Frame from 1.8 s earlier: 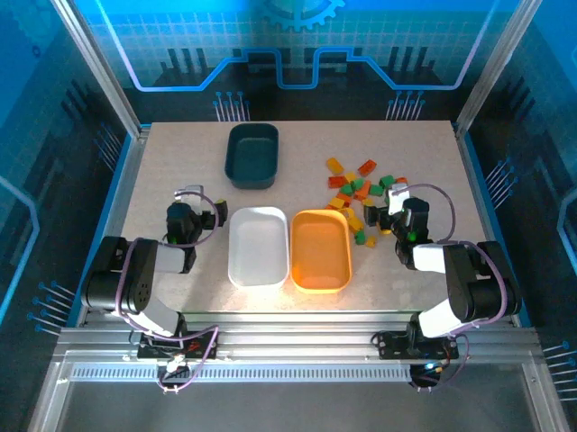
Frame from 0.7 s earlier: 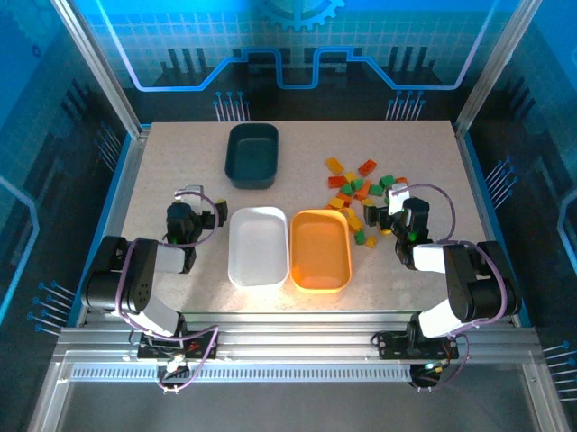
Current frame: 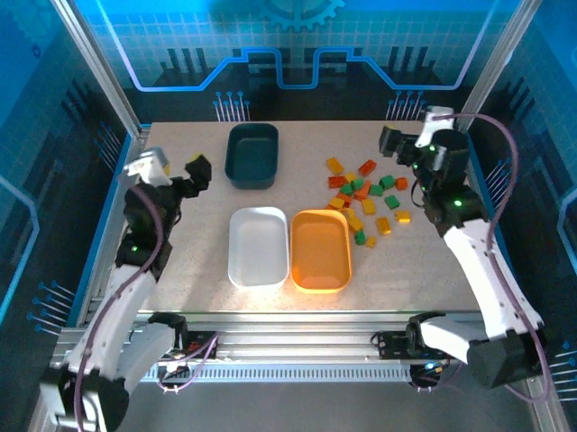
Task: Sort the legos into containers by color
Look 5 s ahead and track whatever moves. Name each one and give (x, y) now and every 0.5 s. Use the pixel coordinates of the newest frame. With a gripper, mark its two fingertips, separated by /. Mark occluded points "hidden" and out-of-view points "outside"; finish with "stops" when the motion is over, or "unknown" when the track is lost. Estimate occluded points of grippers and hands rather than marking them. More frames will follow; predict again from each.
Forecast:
white container: (258, 247) (258, 247) (258, 247) (256, 242) (247, 204) (219, 139) (195, 134) (199, 145) (203, 161) (200, 171) (189, 174)
dark green container: (252, 156) (252, 156) (252, 156) (252, 156) (252, 156) (252, 156) (252, 156) (253, 156) (254, 159) (252, 168) (242, 173)
orange container: (320, 251) (320, 251) (320, 251) (319, 252) (315, 231) (309, 182) (306, 153) (303, 156) (304, 161) (302, 173) (294, 181)
robot's left gripper: (169, 161)/(200, 154) (203, 232)/(217, 220) (216, 258)/(236, 250) (227, 255)/(232, 253) (230, 235)/(232, 235) (193, 133)/(196, 133) (165, 142)/(167, 141) (175, 149)/(177, 149) (182, 165)/(184, 165) (178, 174)/(180, 174) (166, 177)/(186, 177)
robot's right gripper: (390, 130)/(428, 134) (341, 231)/(366, 229) (336, 255)/(355, 252) (345, 252)/(350, 251) (347, 244)/(348, 244) (339, 170)/(340, 170) (330, 154)/(331, 154) (326, 156)/(326, 156) (326, 160)/(326, 160) (324, 175)/(325, 176) (316, 182)/(317, 182)

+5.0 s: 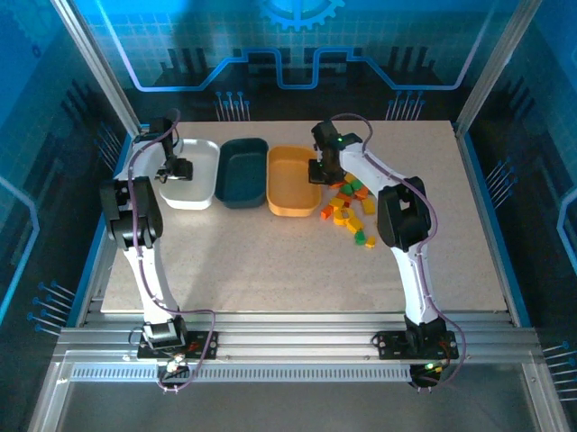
robot's left gripper: (166, 177)/(186, 178) (159, 174)/(189, 171) (157, 179)/(187, 175) (145, 146)/(175, 133) (197, 167)/(221, 153) (249, 200)/(270, 193) (284, 222)/(305, 222) (283, 222)/(305, 224) (284, 219)/(306, 221) (283, 219)/(305, 222) (215, 228)/(235, 210)
robot's right gripper: (316, 182)/(317, 182) (314, 187)/(315, 187) (317, 185)/(317, 185) (319, 173)/(319, 173) (306, 175)/(319, 177) (335, 180)/(353, 182) (351, 225)/(372, 222) (349, 221)/(361, 219) (349, 224)/(363, 221) (355, 223)/(364, 222) (297, 184)/(306, 182)

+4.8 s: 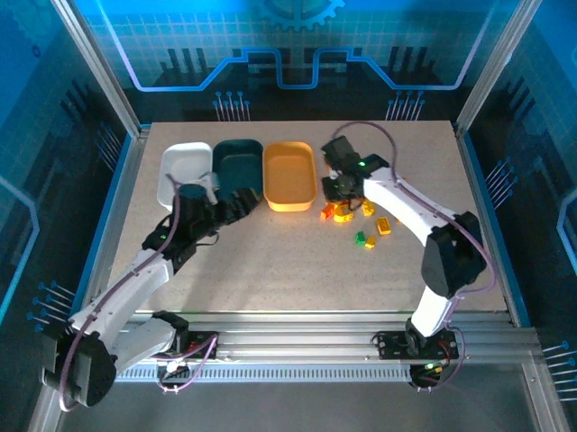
yellow lego brick: (383, 226) (383, 226) (383, 226) (383, 226) (383, 224) (381, 219) hidden hidden (276, 188) stops
robot's left gripper: (232, 207)/(255, 196) (218, 238)/(237, 219) (246, 239)/(266, 225) (298, 248)/(320, 242) (305, 245)/(326, 240) (245, 225)/(264, 211) (220, 252)/(235, 231) (257, 246)/(276, 233) (303, 255)/(324, 247) (295, 239)/(314, 231) (285, 234)/(304, 225)
robot's right gripper: (332, 193)/(341, 191) (286, 188)/(295, 185) (307, 188)/(324, 185) (369, 223)/(390, 224) (375, 227)/(387, 229) (346, 198)/(356, 198) (281, 187)/(293, 184) (304, 184)/(322, 180) (371, 209)/(390, 212) (361, 203)/(376, 204) (365, 205)/(373, 206)

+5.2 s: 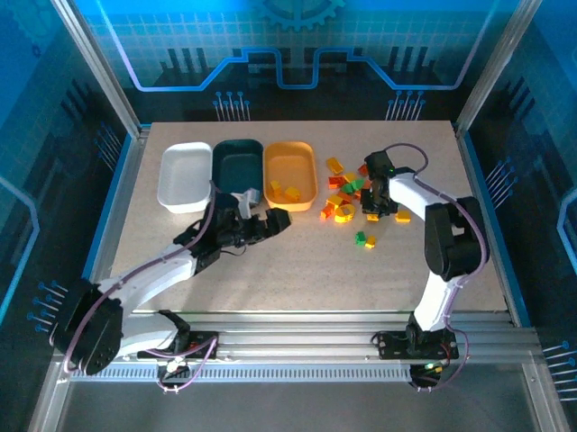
yellow lego brick: (371, 213) hidden hidden (302, 174) (302, 174) (302, 174) (302, 174) hidden (302, 174) stops
green lego brick: (360, 238) (360, 238) (360, 238) (360, 238) (360, 238) (360, 238) hidden hidden (242, 197) stops
small yellow lego brick: (370, 242) (370, 242) (370, 242) (373, 243) (380, 245) (387, 247) (387, 247) hidden (387, 247) stops
robot's left gripper: (272, 228)/(291, 219) (215, 237)/(231, 216) (241, 246)/(257, 229) (258, 246)/(277, 234) (239, 242)/(257, 228) (231, 245)/(249, 230) (201, 244)/(211, 219) (212, 244)/(219, 220) (239, 248)/(252, 230) (245, 250)/(260, 234) (242, 250)/(258, 234)
robot's right gripper: (369, 210)/(377, 210) (303, 182)/(311, 181) (290, 181)/(309, 178) (354, 230)/(372, 229) (356, 238)/(367, 237) (355, 235)/(363, 234) (269, 197)/(276, 195) (230, 189)/(247, 184) (308, 198)/(319, 198) (319, 212)/(334, 216) (319, 206)/(333, 211)

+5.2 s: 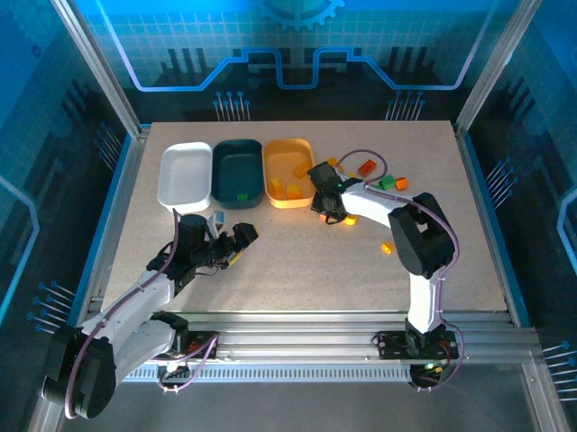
robot's left gripper: (242, 250)/(258, 234) (242, 249)/(258, 233) (211, 235)/(226, 214) (188, 247)/(196, 219) (190, 246)/(196, 218) (188, 243)/(193, 216) (231, 236)/(245, 223) (237, 238)/(254, 226) (226, 236)/(245, 223) (179, 247)/(183, 221) (184, 243)/(187, 217)
robot's right gripper: (321, 205)/(333, 209) (324, 208)/(332, 211) (308, 205)/(317, 206) (206, 190)/(213, 188) (190, 192)/(204, 185) (204, 194)/(217, 188) (316, 188)/(335, 189) (319, 219)/(336, 220) (323, 215)/(329, 215) (209, 196)/(214, 194) (193, 196)/(207, 188)

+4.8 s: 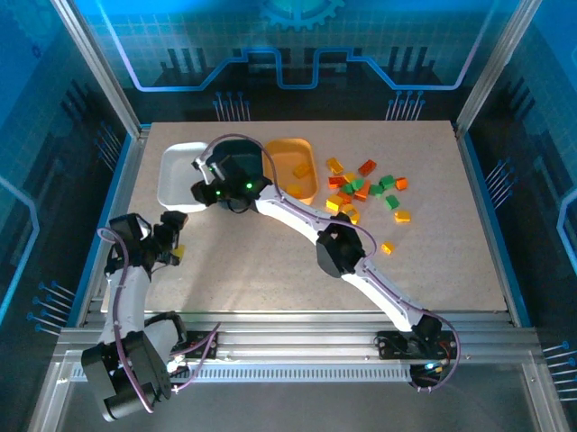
white container: (185, 177) (185, 177) (185, 177) (189, 177) (193, 177) (206, 178) (219, 180) (215, 181) (207, 182) stops
dark green container: (237, 174) (237, 174) (237, 174) (241, 174) (245, 174) (258, 176) (270, 179) (266, 180) (259, 180) stops
orange container: (289, 173) (289, 173) (289, 173) (292, 173) (295, 173) (308, 178) (319, 182) (316, 183) stops
yellow lego brick: (293, 191) (293, 191) (293, 191) (296, 191) (298, 191) (310, 196) (322, 200) (318, 201) (311, 202) stops
yellow lego brick: hidden hidden (276, 185) (279, 185) (282, 185) (294, 189) (305, 193) (302, 194) (296, 194) stops
yellow lego brick: (301, 170) (301, 170) (301, 170) (304, 170) (306, 171) hidden hidden hidden (322, 181) stops
green lego brick: hidden hidden (242, 197) (245, 197) (249, 197) (261, 200) (272, 203) (268, 205) (262, 205) stops
orange lego brick: hidden (173, 186) (173, 186) (177, 187) (181, 187) (194, 188) (207, 189) (202, 190) (194, 191) (193, 192) hidden
yellow lego brick: (334, 203) (334, 203) (334, 203) (334, 203) (334, 203) (341, 207) (352, 211) stops
yellow lego brick: (350, 215) (350, 215) (350, 215) (350, 215) (350, 215) (355, 217) (362, 221) (364, 223) stops
robot's left gripper: (183, 245)/(186, 219) (180, 233)/(185, 208) (192, 169)/(210, 153) (203, 172)/(217, 165) (211, 174)/(217, 172) (230, 174)/(232, 174) (252, 177)/(254, 177) (236, 179)/(238, 178) (230, 184)/(252, 180) (229, 178)/(257, 170) (224, 212)/(248, 199)
robot's right gripper: (195, 192)/(199, 190) (202, 193)/(216, 185) (331, 166)/(350, 167) (311, 172)/(326, 171) (313, 180)/(319, 180) (329, 190)/(332, 190) (349, 199)/(352, 199) (333, 195)/(335, 195) (321, 195)/(335, 194) (347, 198)/(370, 199) (357, 223)/(379, 226)

